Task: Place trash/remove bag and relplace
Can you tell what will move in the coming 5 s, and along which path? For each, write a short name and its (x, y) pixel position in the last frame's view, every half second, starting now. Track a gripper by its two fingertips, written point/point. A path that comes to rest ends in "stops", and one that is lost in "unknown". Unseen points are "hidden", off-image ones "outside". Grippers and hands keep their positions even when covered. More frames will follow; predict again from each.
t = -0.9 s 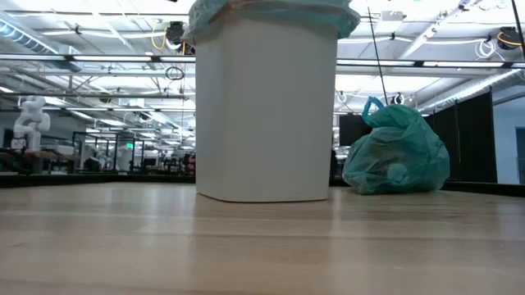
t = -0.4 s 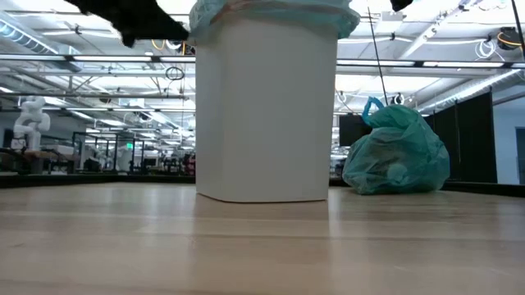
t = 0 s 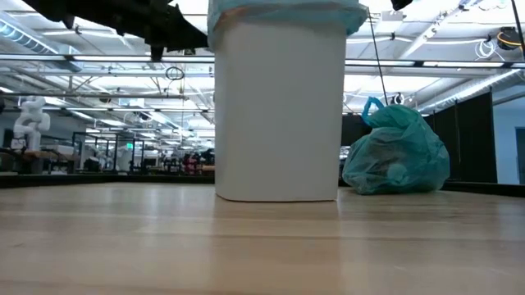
robot's left gripper: (211, 44)/(211, 44) (217, 53)/(217, 53) (218, 56)/(218, 56) (218, 57)/(218, 57) (198, 52)/(198, 52) (159, 38)/(159, 38) (151, 77)/(151, 77) (144, 83)/(144, 83) stops
robot's right gripper: outside (356, 1)/(356, 1) (329, 36)/(329, 36) (317, 61)/(317, 61) (346, 46)/(346, 46) (378, 54)/(378, 54) (391, 85)/(391, 85) (407, 80)/(407, 80) (403, 84)/(403, 84) stops

